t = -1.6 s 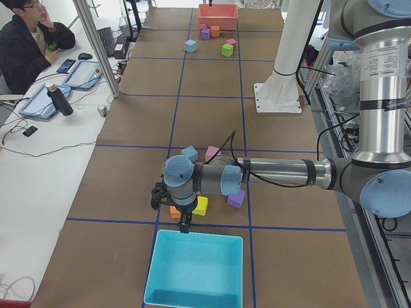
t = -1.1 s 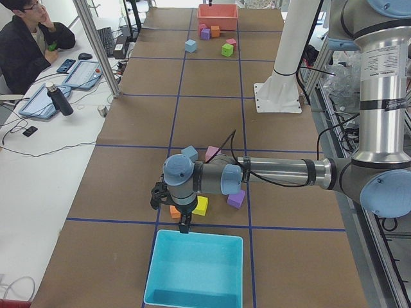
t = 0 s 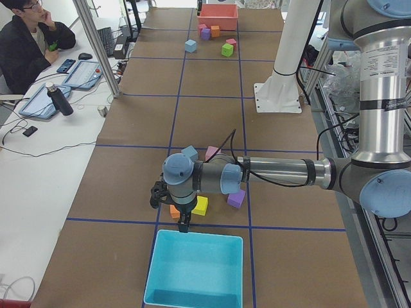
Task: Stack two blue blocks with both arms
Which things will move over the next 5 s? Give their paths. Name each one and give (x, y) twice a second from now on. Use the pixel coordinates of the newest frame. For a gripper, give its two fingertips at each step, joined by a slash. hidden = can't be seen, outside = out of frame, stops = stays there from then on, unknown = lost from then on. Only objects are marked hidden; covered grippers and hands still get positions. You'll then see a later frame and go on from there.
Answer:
light blue block: (191, 46) (191, 46) (191, 46) (191, 46) (191, 46) (191, 46) (190, 46) (189, 46) (185, 52) (189, 65) (197, 79)
robot's right gripper: (199, 16)/(199, 11) (193, 30)/(195, 25) (191, 42)/(194, 36) (189, 45)/(193, 39) (188, 47)/(193, 41) (188, 49)/(193, 42) (189, 51)/(193, 44) (188, 50)/(191, 45) (184, 54)/(186, 50) (188, 69)/(189, 66) (200, 88)/(201, 82)

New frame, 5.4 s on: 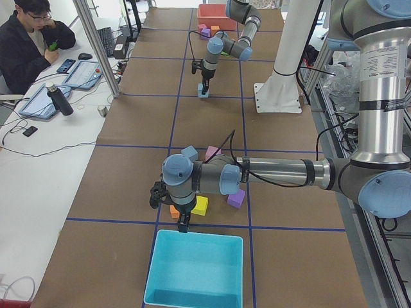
robot's left gripper: (186, 228)/(191, 205) (186, 227)/(190, 205) (186, 228)/(191, 205) (185, 226)/(190, 204) (168, 208)/(176, 187) (139, 174)/(154, 157) (142, 152)/(157, 138) (161, 144)/(174, 132) (169, 151)/(182, 141) (177, 155)/(190, 145) (180, 155)/(193, 146)
robot's right gripper: (203, 95)/(203, 89) (204, 96)/(203, 90) (204, 96)/(204, 89) (201, 88)/(201, 79) (186, 62)/(187, 54) (178, 35)/(177, 28) (186, 16)/(184, 10) (202, 9)/(201, 2) (209, 9)/(208, 3) stops

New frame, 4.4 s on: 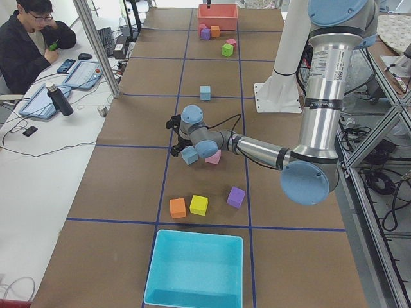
light blue block: (189, 155) (190, 155) (190, 155) (190, 149) (191, 131) (192, 113) (195, 100) (200, 91) (204, 82) stops
robot's left gripper: (176, 155)/(189, 145) (180, 155)/(193, 145) (182, 157)/(195, 147) (185, 159)/(196, 151) (186, 149)/(194, 143) (185, 122)/(190, 114) (202, 94)/(202, 87) (206, 84)/(205, 77) (205, 84)/(204, 78) (204, 86)/(203, 81) (206, 87)/(205, 82)

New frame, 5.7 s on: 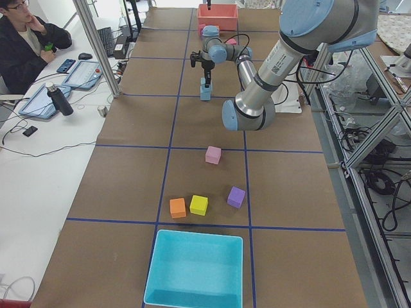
robot's left gripper: (207, 88)/(206, 82) (207, 87)/(206, 81) (206, 87)/(206, 81) (206, 87)/(206, 82) (205, 86)/(205, 77) (198, 84)/(200, 73) (180, 106)/(187, 96) (160, 157)/(172, 142) (171, 226)/(180, 204) (184, 242)/(192, 218) (185, 242)/(192, 218)

